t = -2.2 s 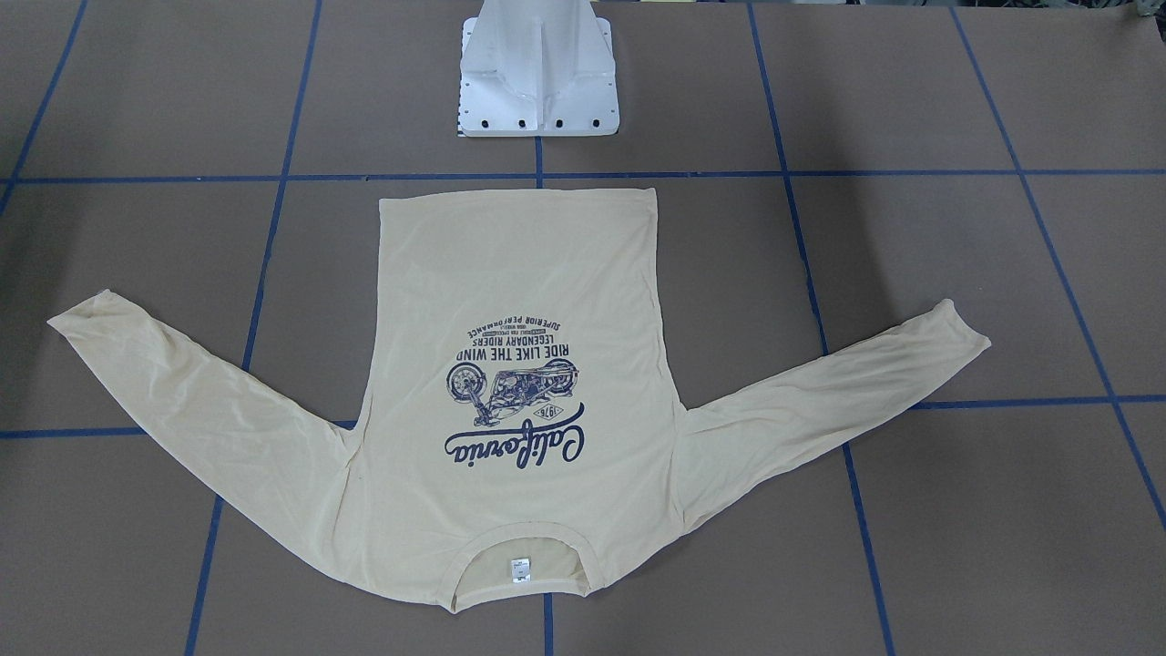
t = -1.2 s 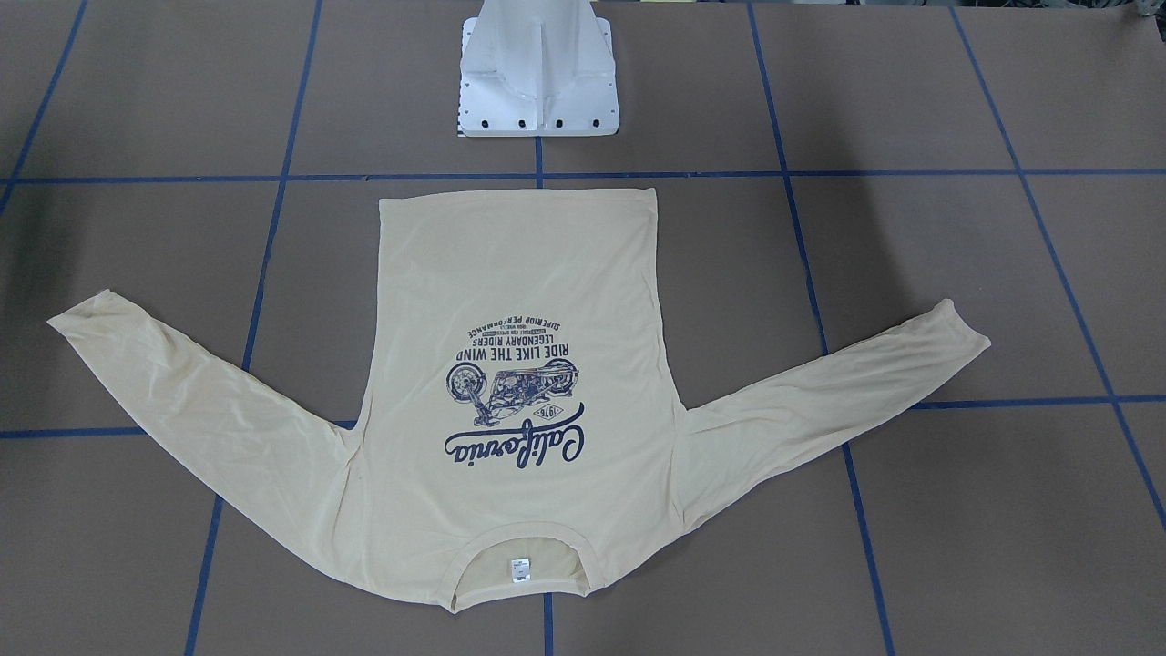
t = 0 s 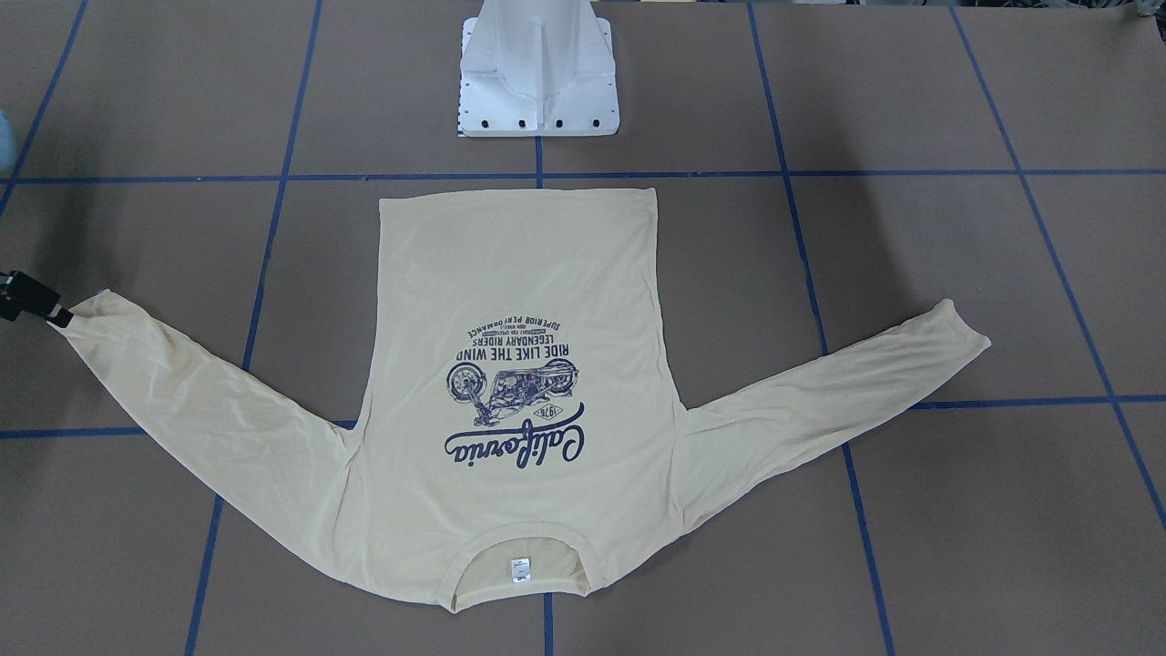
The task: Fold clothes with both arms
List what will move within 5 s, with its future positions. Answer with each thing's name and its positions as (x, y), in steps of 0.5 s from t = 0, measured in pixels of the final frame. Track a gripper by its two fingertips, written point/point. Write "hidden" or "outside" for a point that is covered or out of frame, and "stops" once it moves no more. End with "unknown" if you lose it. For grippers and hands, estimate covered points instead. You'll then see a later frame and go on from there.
cream long-sleeved printed shirt: (514, 408) (514, 408) (514, 408) (515, 408) (527, 409) (543, 410) (550, 409) stops
robot's left gripper: outside outside outside outside outside outside outside outside outside/(1149, 241) (1070, 303)/(1012, 286) (995, 334)/(954, 323)
robot's right gripper: (67, 321)/(19, 315) (74, 323)/(28, 316) (76, 326)/(39, 319) (82, 320)/(82, 320) (212, 378)/(212, 378) (430, 429)/(429, 429) (618, 398)/(617, 398) (694, 405)/(680, 404) (733, 413)/(664, 404) (582, 415)/(517, 399) (383, 418)/(327, 398)

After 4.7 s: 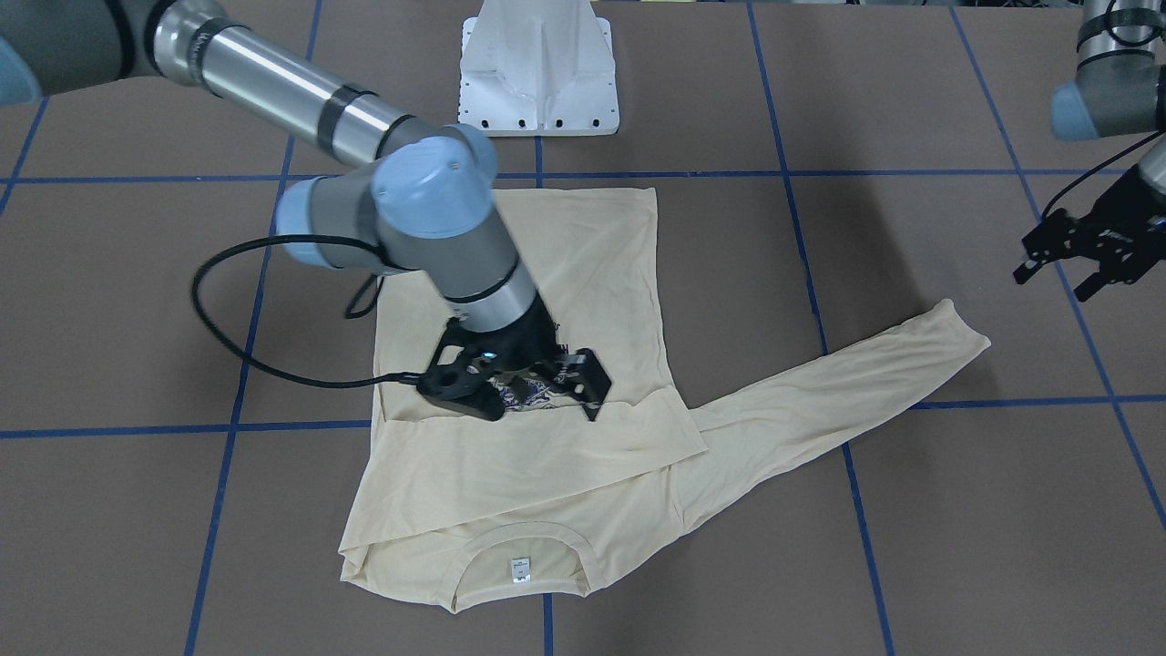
robot's left gripper: (1026, 320)/(973, 305) (991, 337)/(961, 329) (1008, 347)/(980, 342) (1005, 348)/(980, 344) (998, 349)/(978, 345) (986, 347)/(986, 347) (957, 329)/(957, 329) (979, 338)/(968, 335) (987, 343)/(969, 339) stops
robot's right gripper: (504, 417)/(444, 399) (323, 413)/(270, 393) (257, 390)/(205, 372) (242, 389)/(192, 370) (216, 393)/(167, 372) (209, 392)/(161, 369) (196, 394)/(149, 370) (180, 395)/(133, 370) (171, 394)/(124, 369) stops

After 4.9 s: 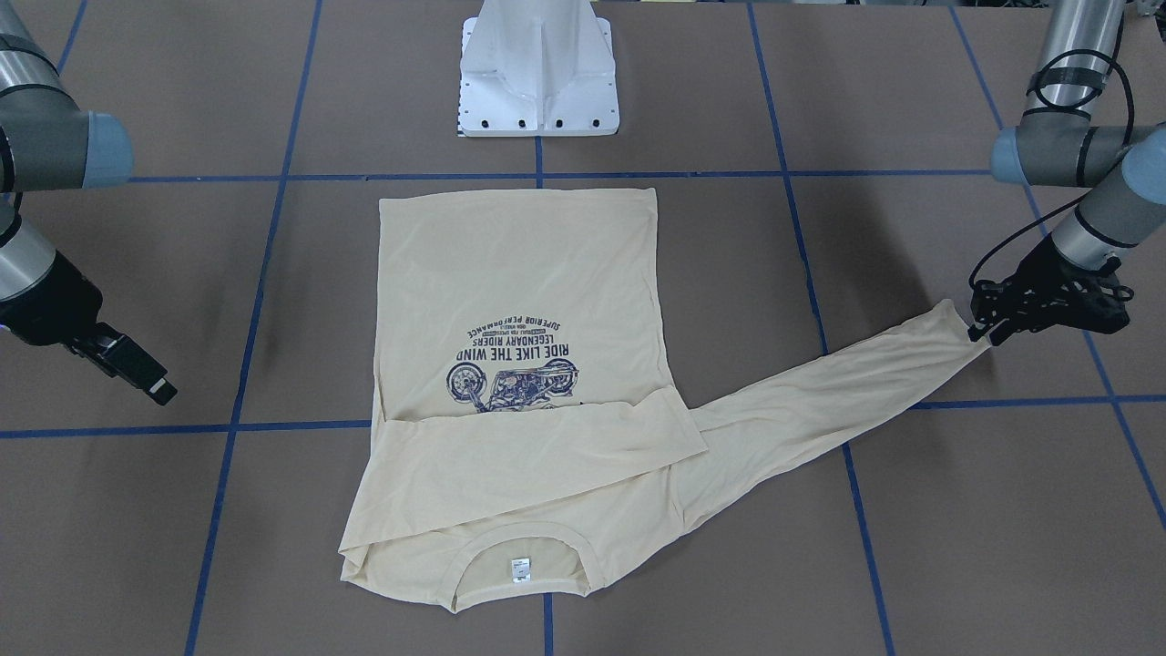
cream long-sleeved printed shirt: (557, 406) (557, 406) (557, 406) (551, 406) (540, 405) (531, 405) stops
robot's left gripper: (992, 345)/(972, 340) (992, 348)/(971, 344) (981, 349)/(979, 349) (938, 346)/(937, 346) (736, 351)/(736, 351) (536, 372)/(535, 372) (436, 391)/(435, 392) (406, 405)/(405, 405) (411, 402)/(364, 406) (495, 344)/(442, 341) (633, 327)/(587, 315)
robot's right gripper: (168, 398)/(122, 372) (167, 398)/(120, 373) (167, 399)/(121, 373) (158, 394)/(110, 369) (93, 375)/(32, 362) (64, 369)/outside (61, 367)/outside (61, 364)/outside (71, 359)/(8, 348) (214, 308)/(161, 293) (351, 224)/(312, 208)

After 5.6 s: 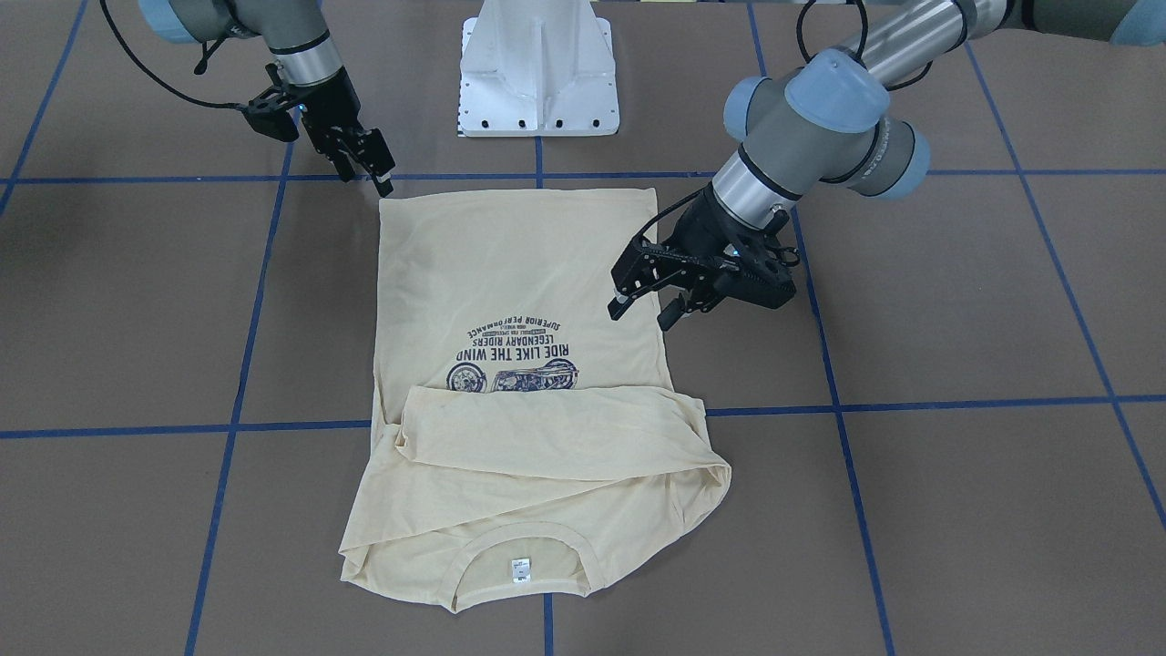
robot's left gripper: (662, 328)/(615, 317) (663, 328)/(615, 316) (669, 329)/(621, 319) (671, 330)/(623, 320) (670, 330)/(623, 321) (670, 331)/(623, 321) (670, 331)/(623, 322) (670, 330)/(623, 321) (676, 321)/(632, 316) (653, 241)/(610, 243) (658, 209)/(619, 214)
robot's right gripper: (400, 193)/(368, 179) (404, 198)/(372, 183) (399, 204)/(367, 190) (404, 206)/(372, 192) (406, 209)/(375, 194) (401, 212)/(371, 198) (395, 210)/(377, 202) stops

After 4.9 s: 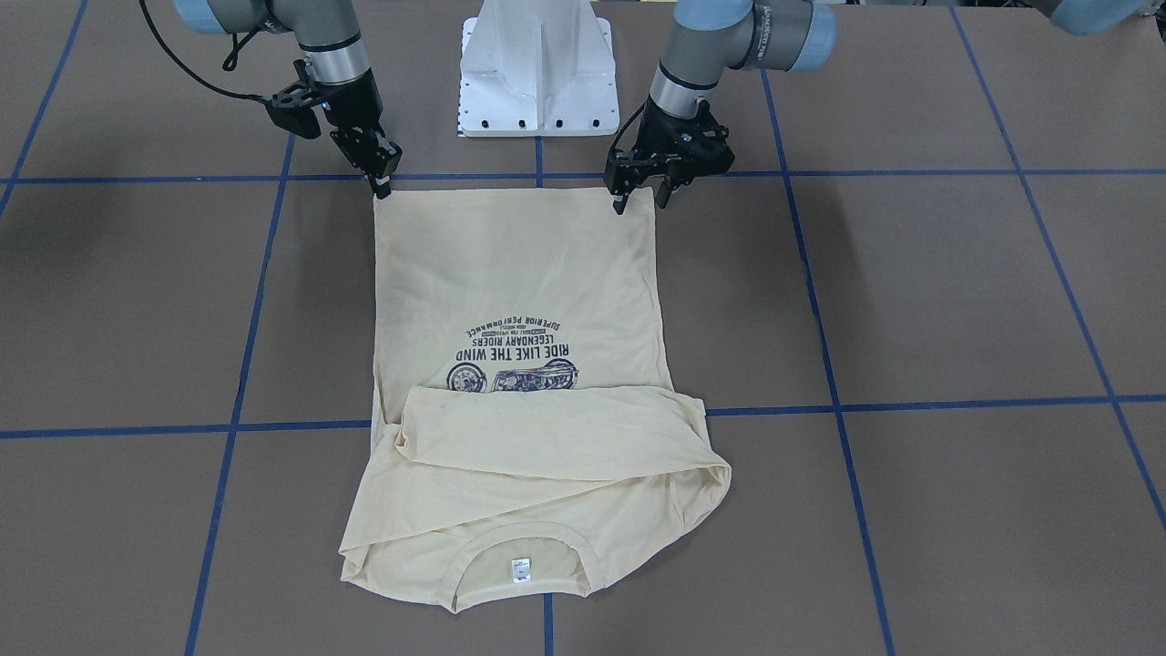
cream long-sleeved printed shirt: (525, 405) (525, 405) (525, 405) (525, 405) (525, 405) (524, 376) (523, 339) (521, 331) (522, 351) (523, 375) (525, 399)
robot's left gripper: (657, 210)/(617, 215) (660, 205)/(623, 211) (661, 198)/(626, 203) (654, 191)/(626, 196) (642, 193)/(641, 193) (645, 166)/(645, 167) (637, 123)/(637, 123) (642, 141)/(642, 141) (673, 266)/(673, 266) (693, 350)/(693, 350) (694, 418)/(694, 418)
robot's right gripper: (383, 197)/(383, 197) (384, 197)/(383, 197) (385, 196)/(384, 196) (386, 196)/(385, 196) (385, 197)/(384, 196) (392, 177)/(391, 177) (397, 108)/(396, 107) (386, 152)/(385, 152) (351, 288)/(350, 288) (346, 381)/(345, 381) (362, 437)/(361, 437)

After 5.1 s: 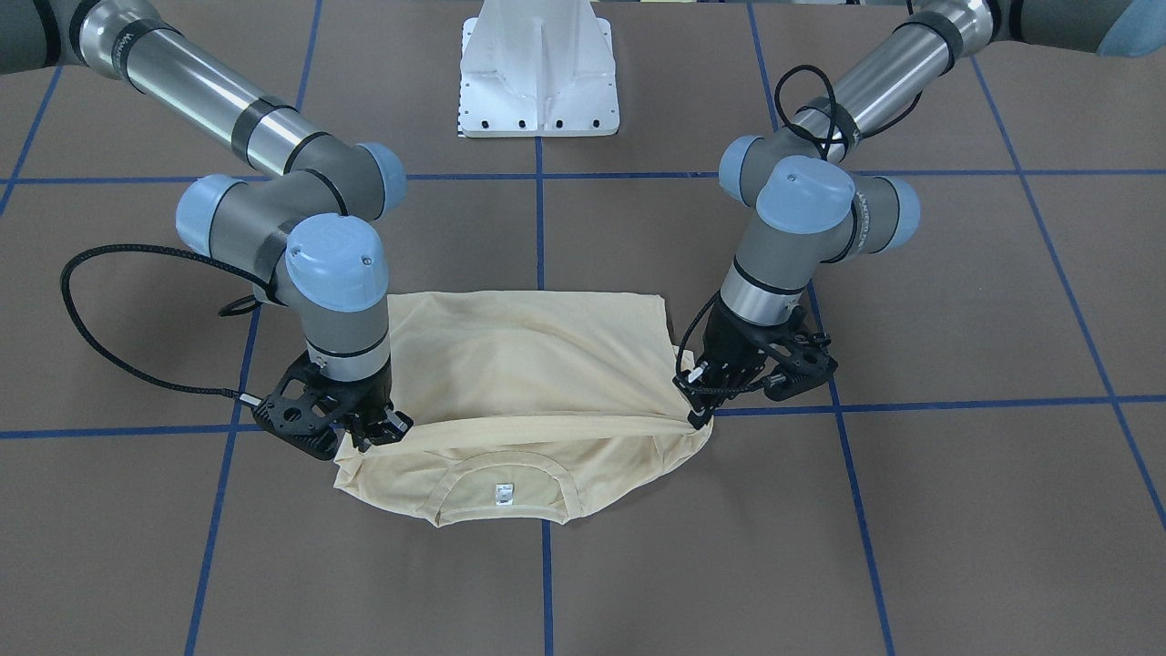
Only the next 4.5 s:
robot's left gripper: (696, 426)/(695, 427) (705, 452)/(705, 452) (707, 454)/(706, 455) (712, 454)/(699, 459) (718, 446)/(705, 449) (736, 423)/(723, 426) (756, 417)/(744, 420) (760, 420)/(747, 423) stops
robot's right gripper: (364, 444)/(363, 443) (368, 461)/(367, 460) (369, 472)/(367, 471) (395, 494)/(351, 472) (339, 488)/(293, 459) (375, 370)/(344, 346) (402, 332)/(376, 313) (398, 323)/(372, 305) (394, 319)/(374, 304) (378, 303)/(377, 302)

